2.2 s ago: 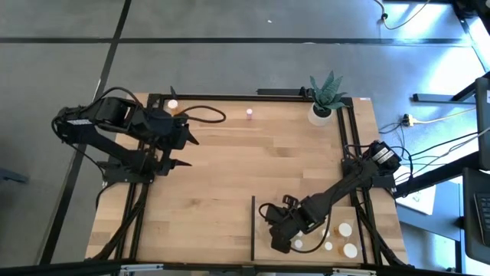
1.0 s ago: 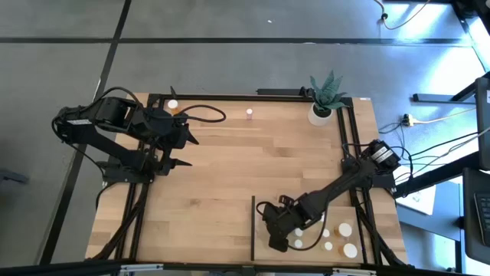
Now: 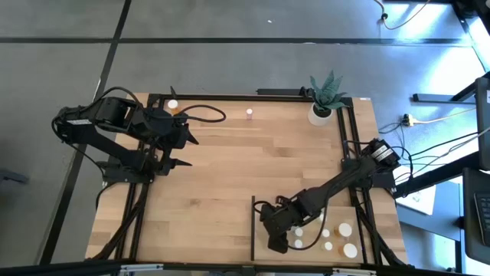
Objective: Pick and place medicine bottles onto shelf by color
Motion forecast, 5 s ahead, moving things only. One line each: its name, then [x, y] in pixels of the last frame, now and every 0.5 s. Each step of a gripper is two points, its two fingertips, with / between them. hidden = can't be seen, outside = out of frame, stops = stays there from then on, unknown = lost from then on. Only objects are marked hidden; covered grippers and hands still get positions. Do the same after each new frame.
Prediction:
robot's left gripper: [198, 145]/[192, 165] [198, 146]/[191, 165] [198, 146]/[192, 166] [213, 133]/[209, 151] [228, 111]/[225, 128] [242, 106]/[238, 121] [246, 107]/[245, 121] [247, 104]/[247, 118] [250, 106]/[250, 120] stops
robot's right gripper: [270, 235]/[272, 225] [269, 235]/[270, 225] [270, 228]/[271, 218] [271, 199]/[273, 188] [275, 181]/[277, 170] [275, 164]/[279, 154] [276, 152]/[280, 143] [278, 142]/[283, 133] stops

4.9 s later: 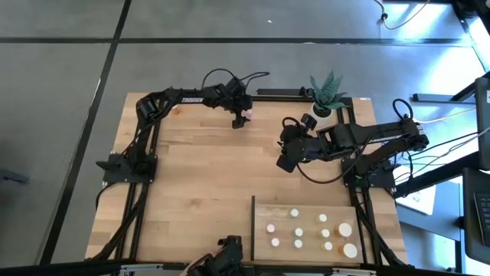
robot's left gripper: [251, 108]/[250, 121] [252, 110]/[252, 119] [252, 112]/[252, 117] [251, 114]/[251, 118] [257, 134]/[257, 139] [264, 157]/[263, 162] [271, 156]/[269, 161] [271, 159]/[270, 164] [268, 159]/[266, 164] stops
robot's right gripper: [278, 142]/[283, 133] [278, 142]/[283, 133] [278, 142]/[283, 133] [279, 143]/[284, 133] [282, 151]/[287, 142] [287, 166]/[290, 156] [288, 173]/[292, 163] stops

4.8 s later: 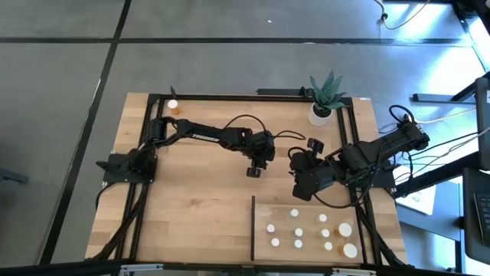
robot's left gripper: [267, 159]/[266, 164] [265, 151]/[264, 158] [267, 155]/[266, 162] [268, 154]/[267, 161] [258, 144]/[257, 150] [244, 121]/[244, 129] [225, 112]/[225, 120] stops
robot's right gripper: [290, 173]/[293, 162] [290, 173]/[293, 162] [290, 173]/[293, 162] [290, 173]/[293, 162] [290, 174]/[293, 164] [289, 177]/[293, 167] [276, 182]/[278, 173] [278, 179]/[281, 171] [277, 176]/[280, 168] [273, 175]/[276, 167] [268, 174]/[272, 167]

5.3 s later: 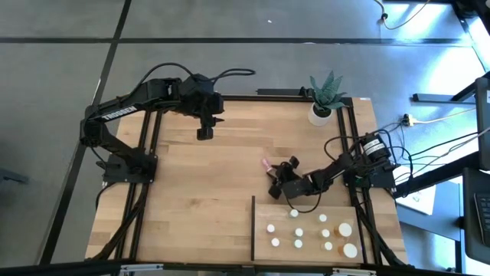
pink bottle with white cap: [267, 165] [269, 164] [264, 167] [261, 169] hidden hidden hidden hidden [280, 205] [278, 207] [275, 207]
robot's left gripper: [224, 112]/[224, 121] [222, 114]/[222, 122] [222, 114]/[222, 122] [219, 115]/[219, 123] [218, 116]/[218, 124] [218, 116]/[218, 124] [217, 116]/[217, 124] [219, 131]/[216, 139] [219, 136]/[216, 143] stops
robot's right gripper: [267, 172]/[272, 166] [268, 169]/[273, 163] [267, 169]/[271, 165] [261, 172]/[264, 168] [266, 173]/[270, 168] [275, 182]/[277, 177] [287, 196]/[291, 191] [283, 202]/[287, 198] [276, 209]/[281, 206] stops

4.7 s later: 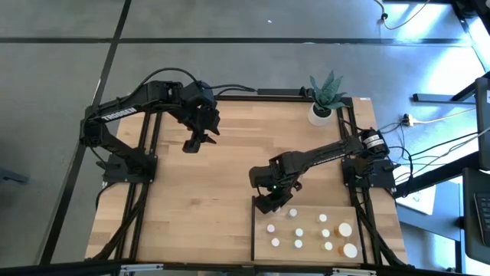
robot's left gripper: [219, 136]/[216, 143] [218, 136]/[215, 143] [218, 136]/[215, 143] [218, 136]/[215, 143] [219, 136]/[215, 143] [218, 136]/[215, 143] [218, 136]/[215, 143] [219, 136]/[215, 143] [215, 126]/[214, 134] [198, 95]/[202, 101] [183, 92]/[189, 95]
robot's right gripper: [274, 211]/[279, 208] [272, 211]/[277, 208] [272, 212]/[277, 209] [271, 211]/[277, 208] [271, 210]/[276, 207] [270, 211]/[278, 206] [271, 212]/[278, 208] [272, 215]/[280, 210] [269, 190]/[276, 185] [271, 155]/[278, 147] [273, 139]/[281, 130]

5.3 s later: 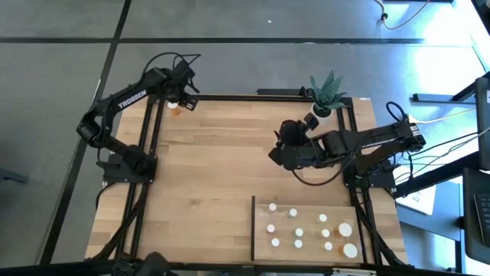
robot's left gripper: [177, 98]/[183, 101] [177, 97]/[183, 100] [178, 97]/[184, 100] [179, 101]/[185, 104] [175, 101]/[187, 106] [170, 107]/[184, 111] [166, 102]/[184, 105] stops
robot's right gripper: [275, 131]/[283, 123] [262, 146]/[266, 135] stops

